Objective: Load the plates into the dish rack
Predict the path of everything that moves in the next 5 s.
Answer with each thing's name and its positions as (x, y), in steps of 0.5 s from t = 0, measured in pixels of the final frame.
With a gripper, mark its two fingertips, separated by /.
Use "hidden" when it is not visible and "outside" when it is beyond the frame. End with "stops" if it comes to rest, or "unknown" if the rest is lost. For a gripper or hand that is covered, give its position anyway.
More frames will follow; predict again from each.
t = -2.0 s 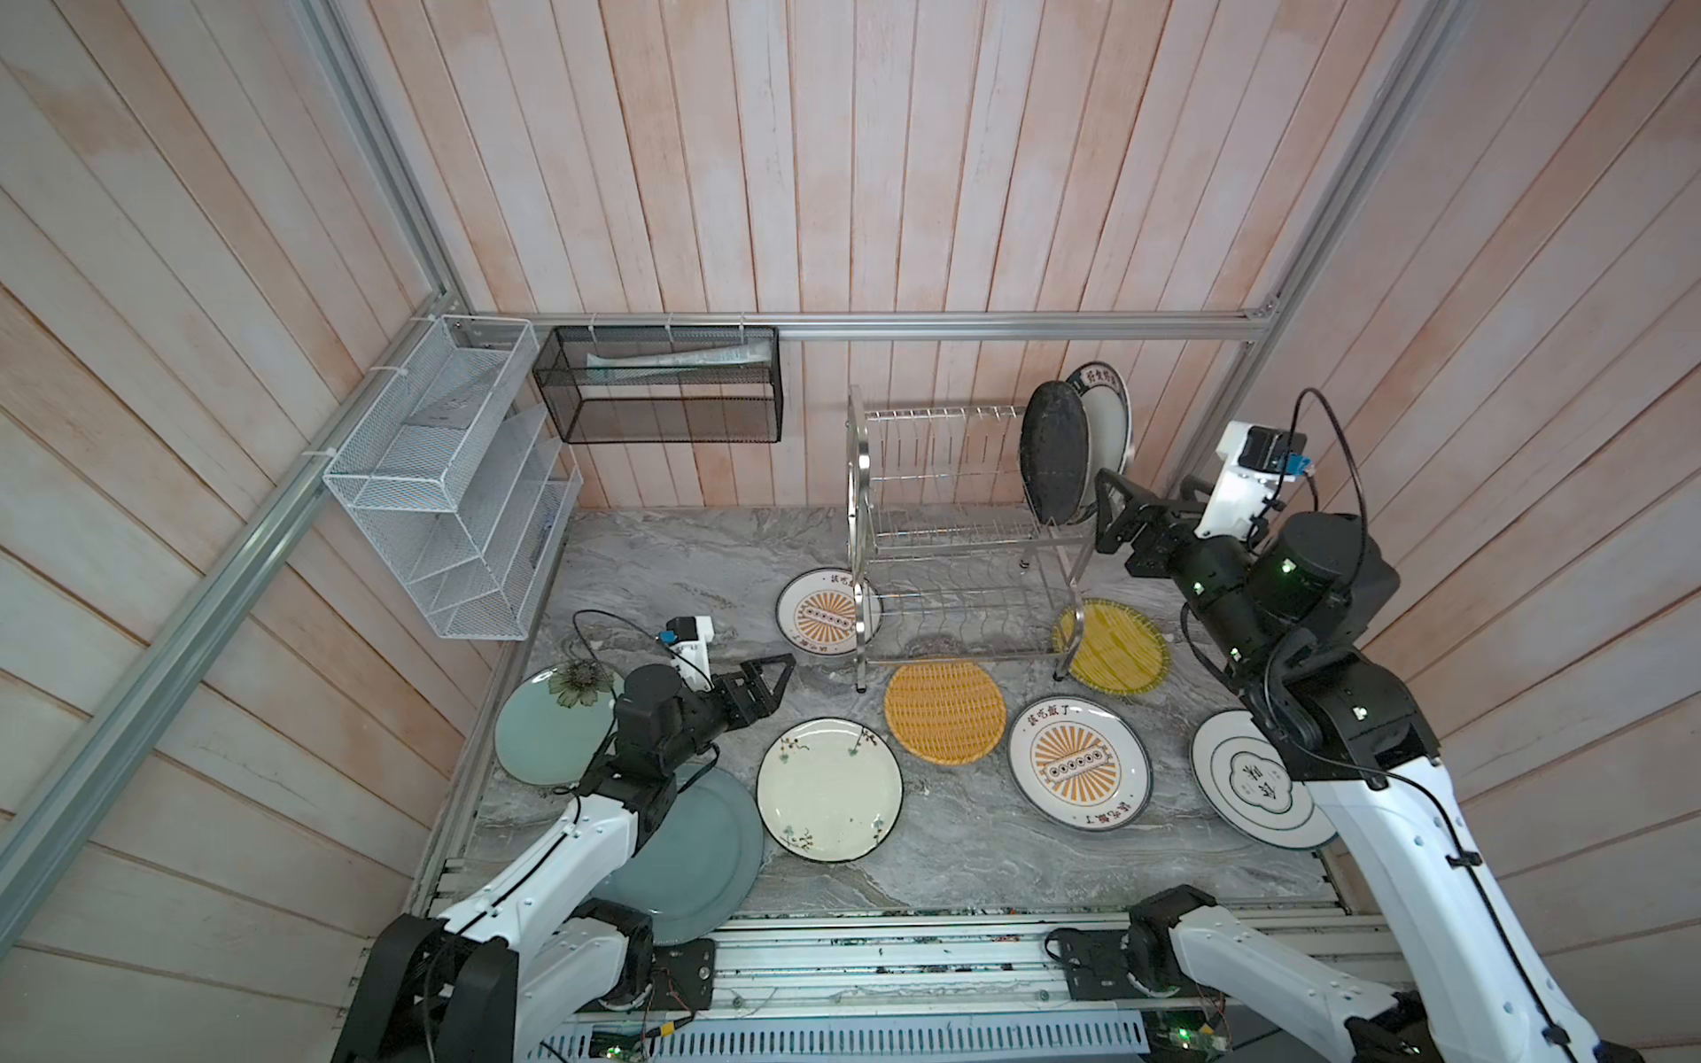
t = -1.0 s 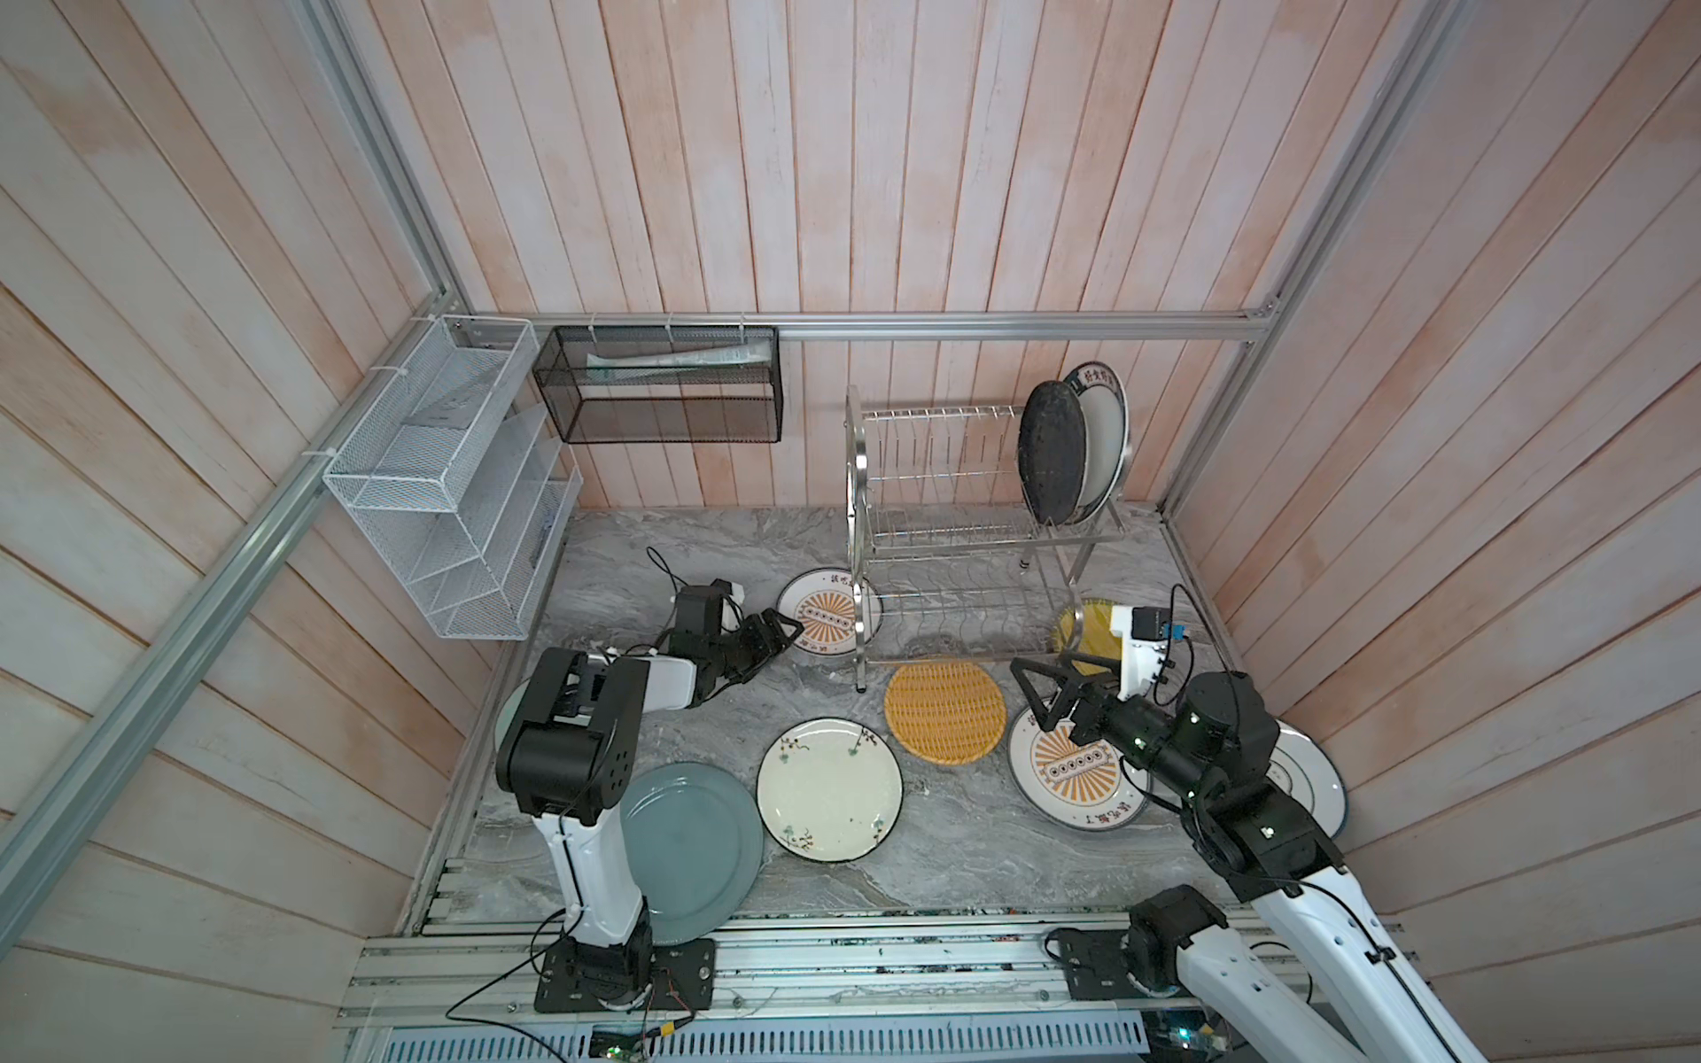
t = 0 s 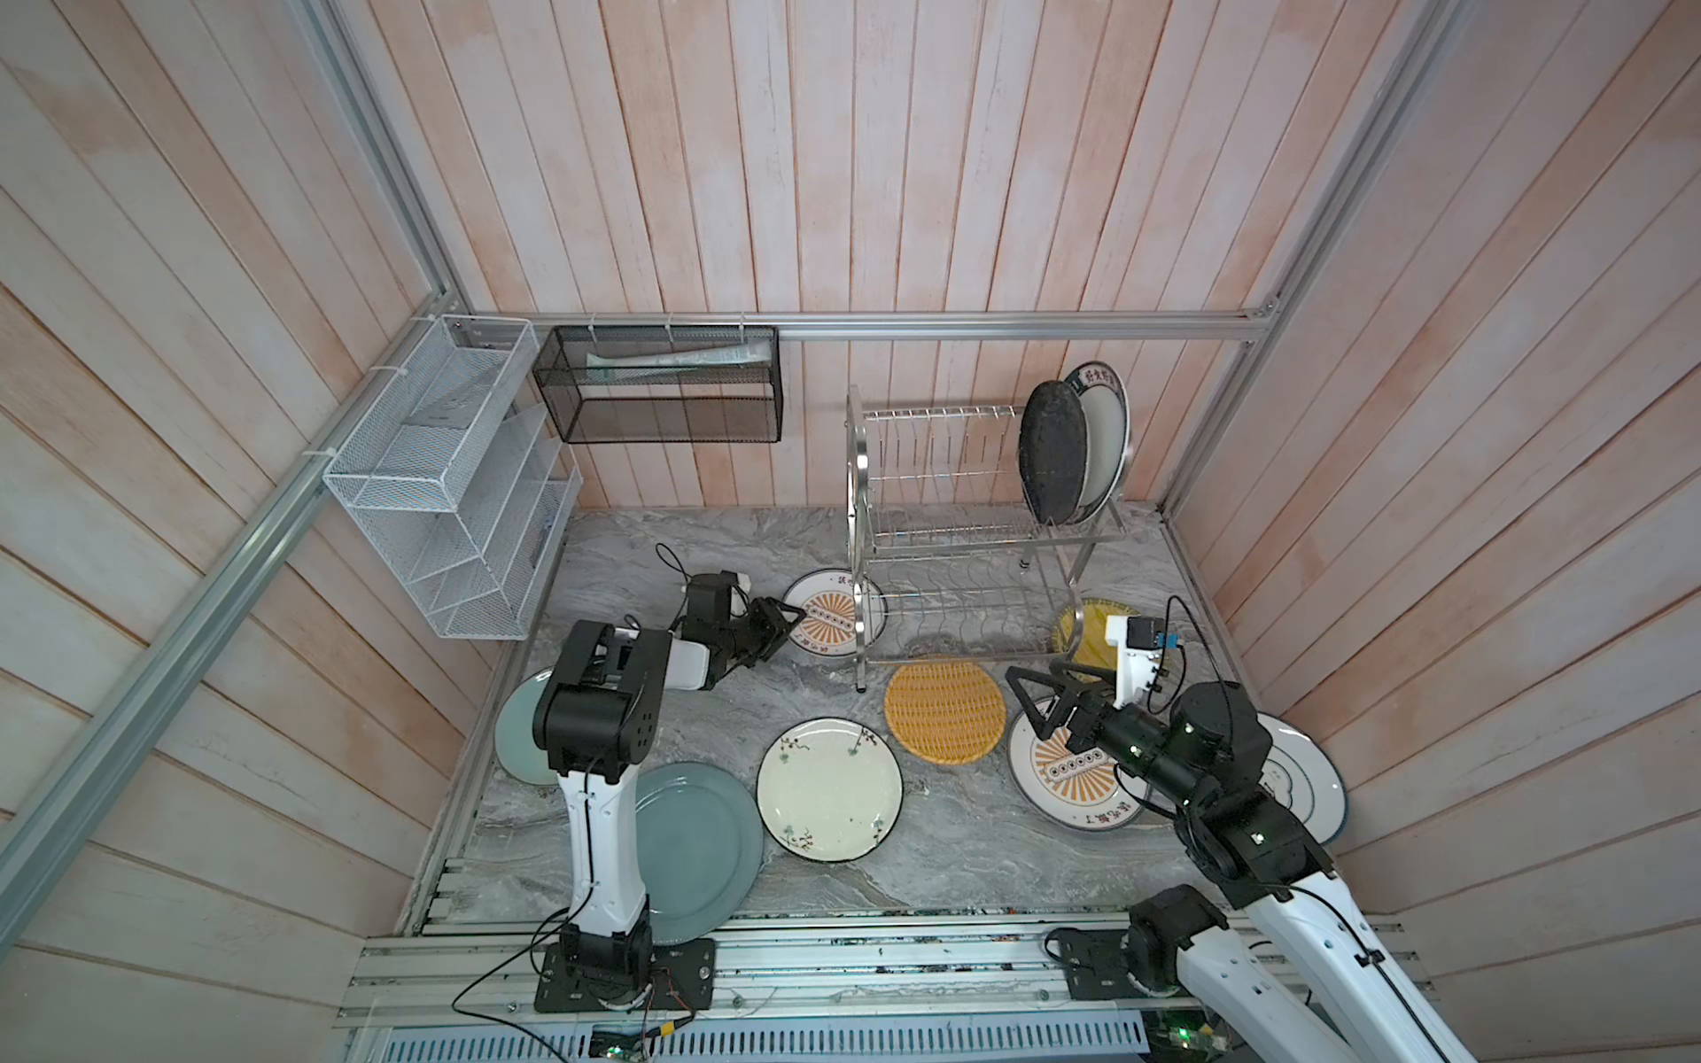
small white plate with orange sunburst: (835, 611) (840, 614) (784, 632) (747, 623) (860, 674) (915, 691) (920, 686) (923, 689) (932, 688) (962, 634) (998, 516)
left gripper: (800, 609)/(808, 614) (797, 619)/(803, 625) (739, 643)/(744, 648) (698, 643)/(704, 648) (804, 678)/(807, 684) (859, 688)/(861, 693) (864, 684)/(867, 689) (868, 685)/(871, 690) (874, 678)/(876, 684) (832, 656)/(839, 661) (789, 656)/(815, 662)
right gripper: (1007, 667)/(1007, 675) (1010, 667)/(1010, 678) (1007, 667)/(1007, 678) (993, 664)/(993, 672) (975, 654)/(975, 662) (975, 663)/(975, 671) (971, 684)/(971, 689) (974, 689)/(974, 695) (983, 692)/(983, 697) (1020, 644)/(1020, 651) (1060, 531)/(1058, 539)

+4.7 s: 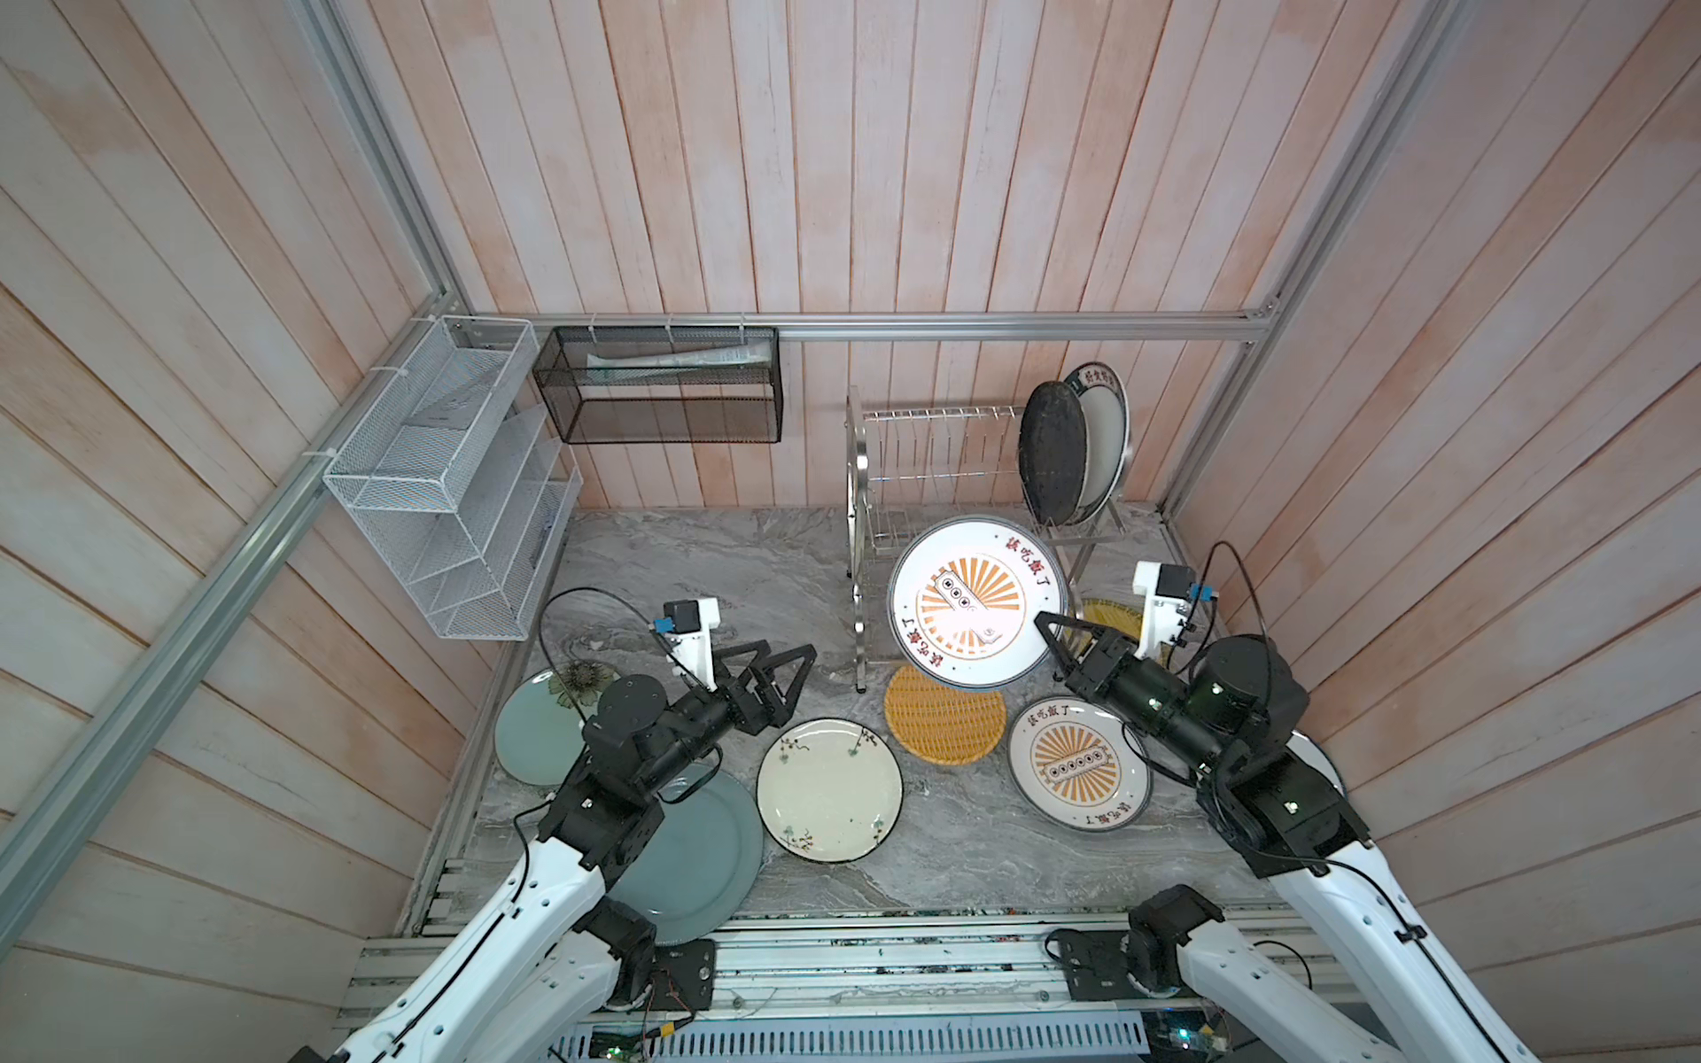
small white plate with orange sunburst: (975, 601) (1014, 459) (1041, 360) (1040, 376) (1039, 395) (1039, 410) (1035, 431) (1034, 444) stops
left gripper: (805, 648)/(816, 651) (778, 661)/(814, 669) (757, 673)/(813, 689) (757, 686)/(811, 709) stops
right gripper: (1037, 614)/(1037, 622) (1075, 476)/(1072, 484) (1096, 378)/(1090, 385) (1069, 389)/(1061, 393) (1043, 403)/(1035, 404) (1030, 413)/(1022, 413) (1022, 429)/(1014, 429) (1023, 442)/(1015, 442) stops

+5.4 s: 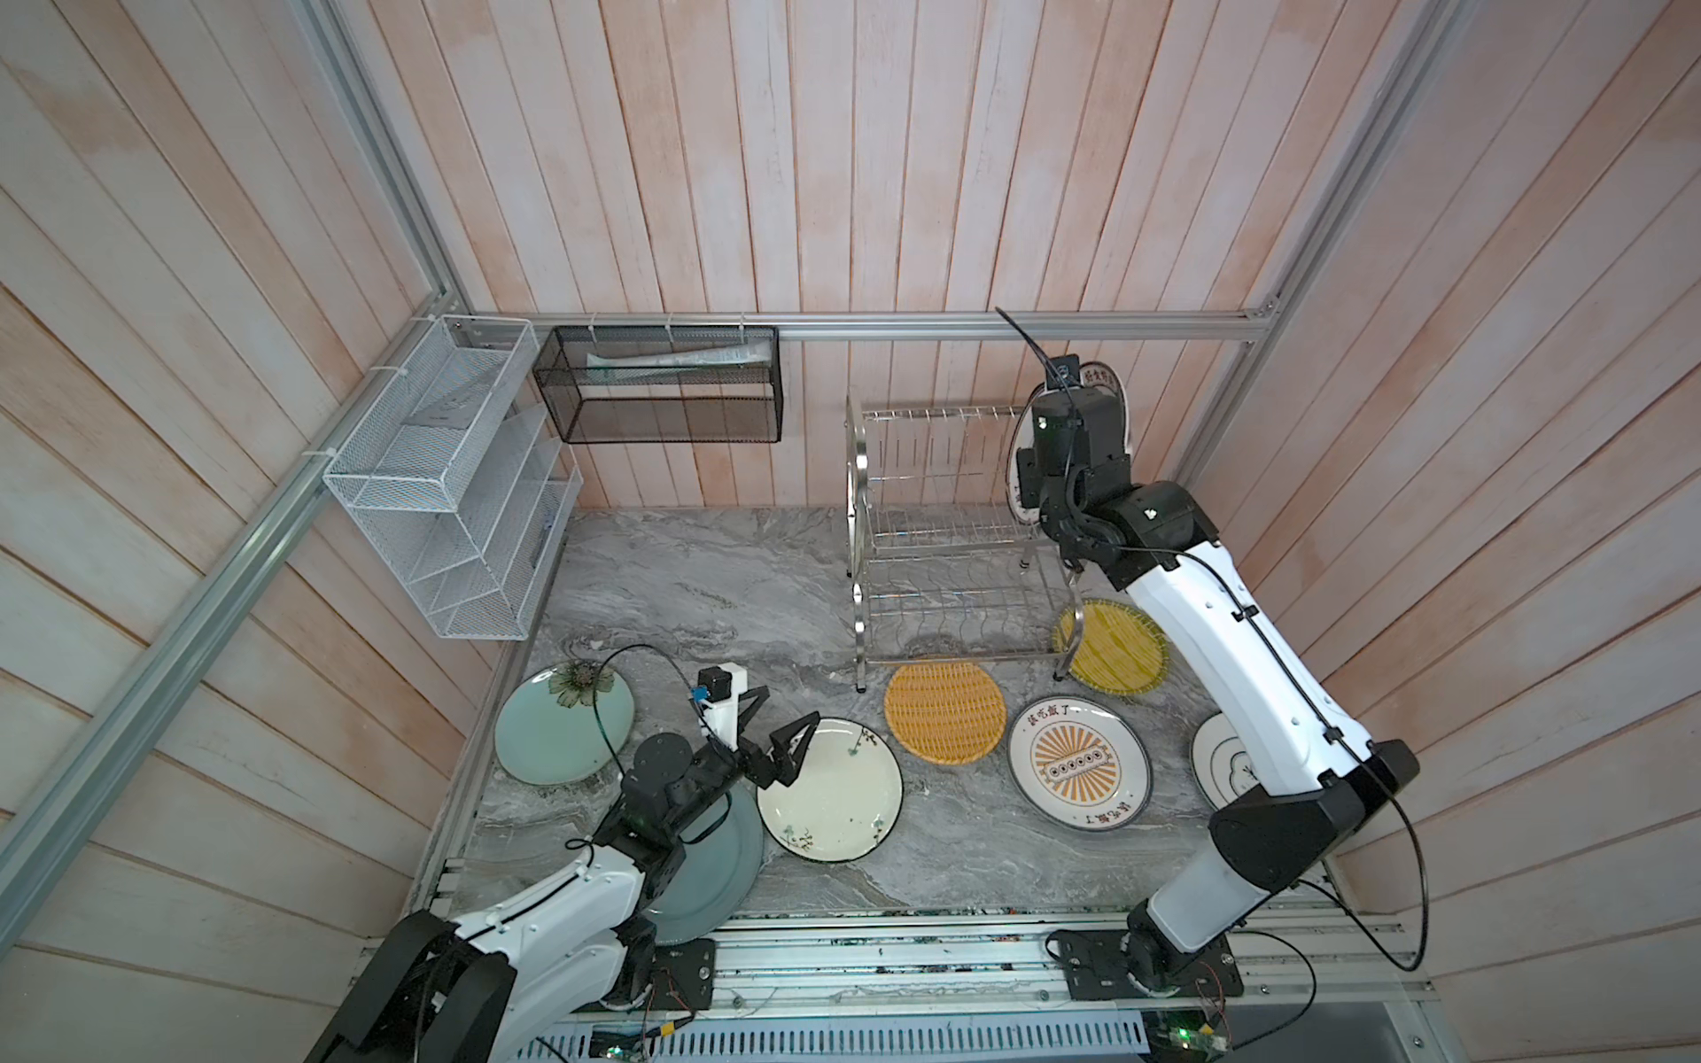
left gripper: (768, 688)/(819, 712) (770, 691)/(821, 712) (771, 691)/(823, 712) (772, 691)/(824, 712) (773, 691)/(826, 712) (772, 689)/(824, 711) (771, 686)/(821, 710) (741, 688)/(795, 704) (744, 656)/(752, 659) (644, 690)/(655, 691) (569, 736)/(585, 733)
right gripper: (1031, 452)/(1021, 452) (1031, 450)/(1021, 450) (1037, 447)/(1024, 447) (1044, 444)/(1029, 444) (1051, 442)/(1033, 442) (1064, 439)/(1041, 477) (1079, 436)/(1050, 521) (1053, 516)/(1058, 539) (989, 619)/(989, 630) (961, 644)/(961, 654) (938, 664)/(938, 672)

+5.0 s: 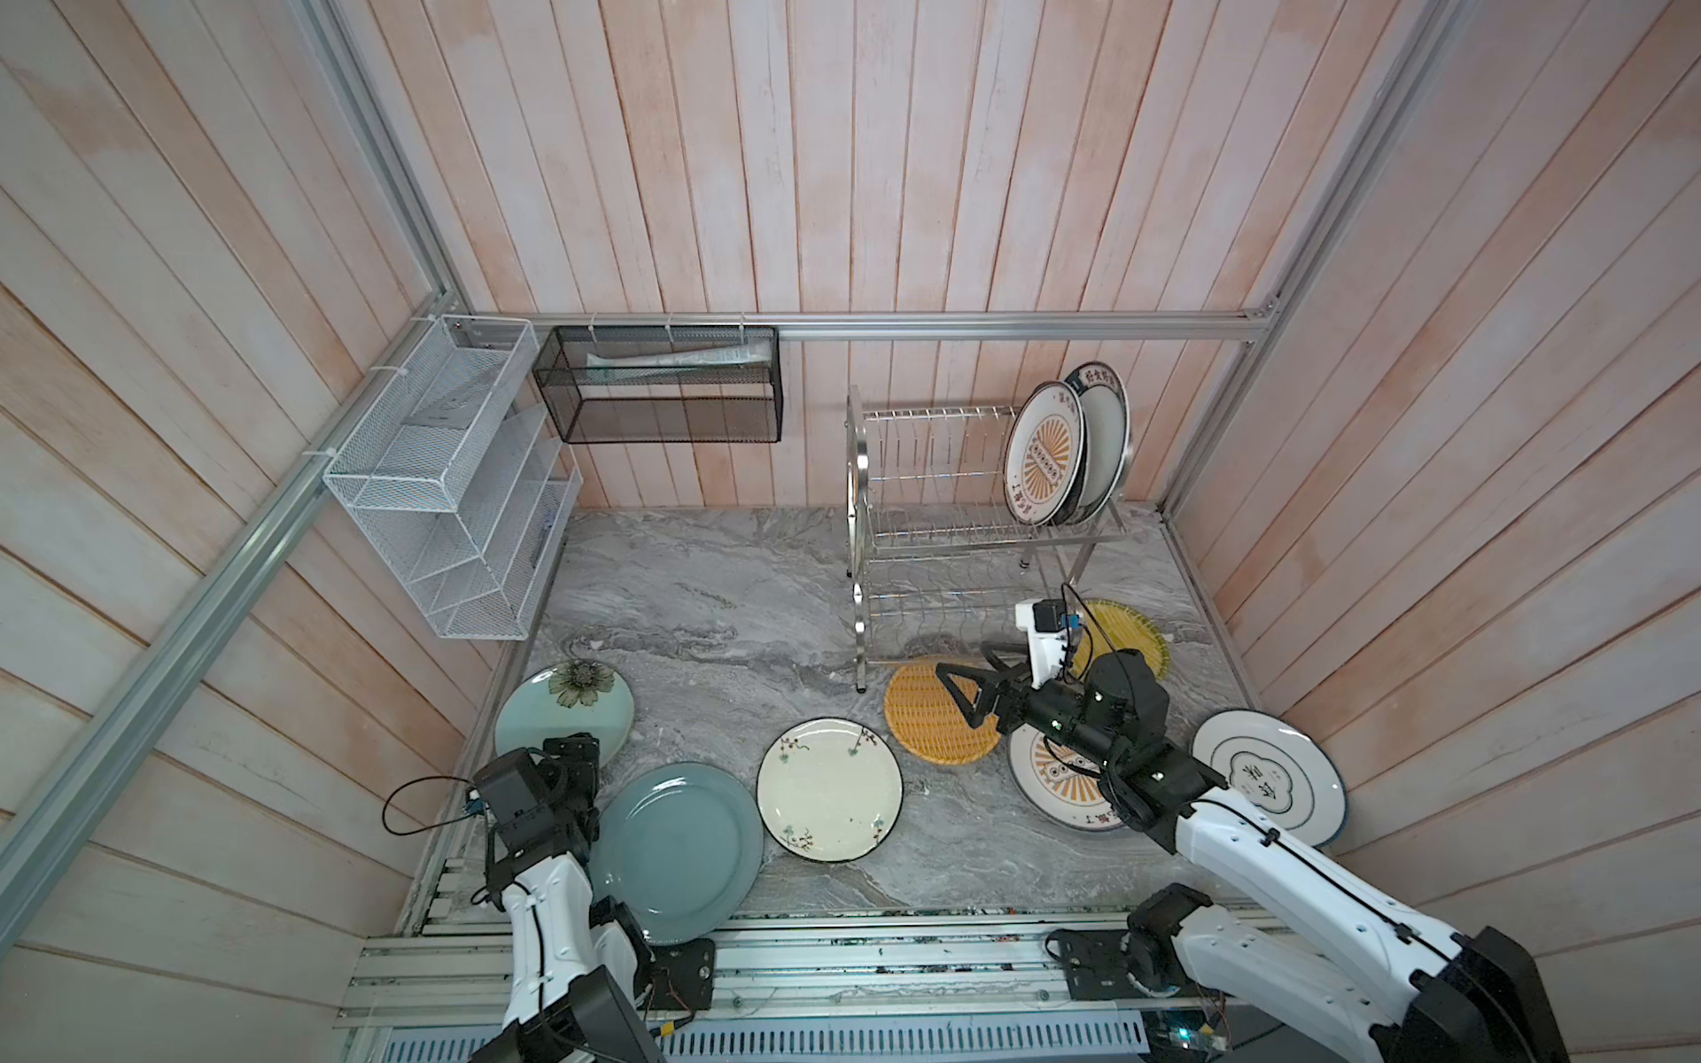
mint green plate with flower: (563, 723) (563, 718) (563, 712) (566, 706) (578, 703) (590, 700) (627, 685) (671, 651) (722, 638) (773, 648) (818, 662)
left gripper: (569, 736)/(585, 733) (567, 732)/(582, 730) (565, 730)/(577, 729) (565, 729)/(576, 730) (574, 736)/(585, 737) (584, 742)/(594, 744) (613, 731)/(622, 734) (649, 699)/(655, 703) (692, 685)/(697, 690) (736, 691)/(742, 696) (776, 700)/(781, 705)
right gripper: (938, 664)/(938, 672) (932, 665)/(932, 676) (931, 666)/(931, 677) (930, 667)/(930, 678) (928, 669)/(928, 679) (926, 672)/(926, 680) (923, 674)/(923, 682) (921, 669)/(921, 677) (908, 653)/(908, 661) (892, 646)/(892, 654) (877, 646)/(877, 654)

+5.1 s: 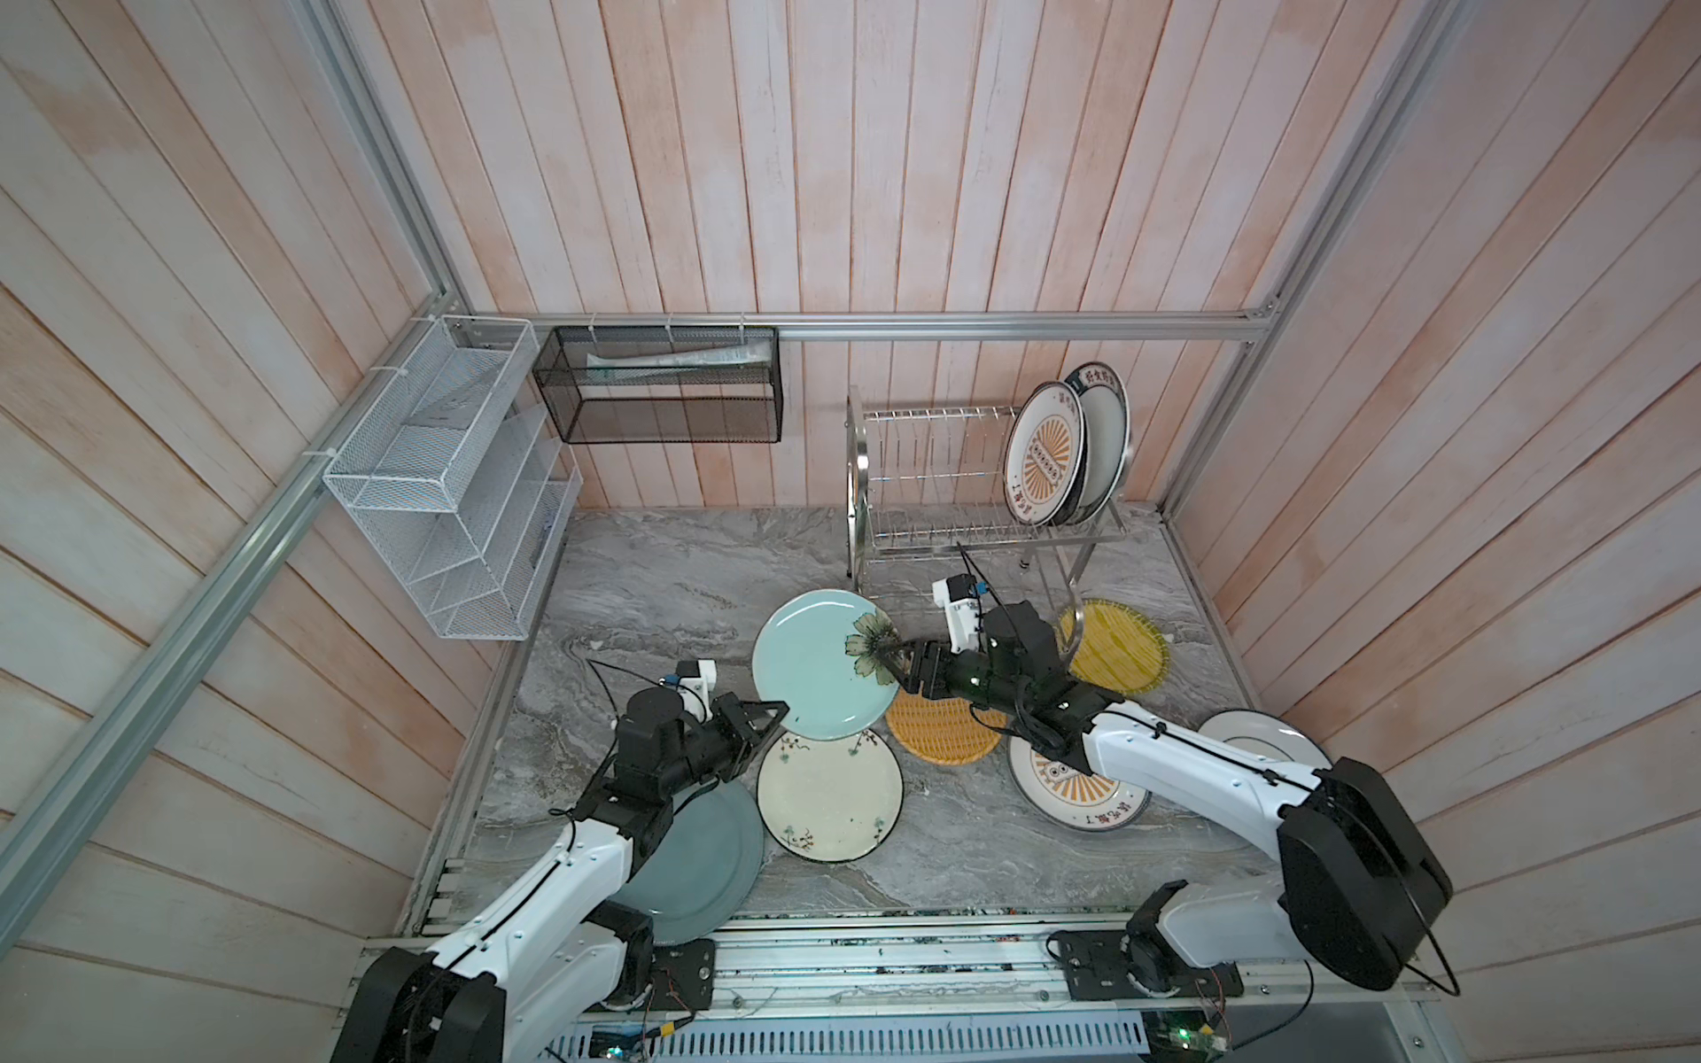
mint green plate with flower: (827, 664) (827, 662) (829, 654) (863, 669) (893, 678) (913, 628) (939, 514) (1004, 412) (1034, 406) (1033, 417) (1030, 426)
left gripper: (784, 702)/(789, 707) (787, 699)/(792, 704) (789, 694)/(795, 699) (789, 673)/(795, 678) (798, 652)/(805, 657) (798, 635)/(815, 647) (786, 630)/(819, 656) (784, 652)/(819, 689) stops
right gripper: (874, 646)/(874, 654) (880, 648)/(880, 654) (885, 640)/(885, 646) (919, 658)/(919, 663) (953, 666)/(953, 671) (982, 617)/(982, 623) (1014, 516)/(1013, 524) (1059, 445)/(1054, 449) (1052, 407)/(1044, 407) (1040, 410)/(1032, 410) (1032, 416)/(1024, 416)

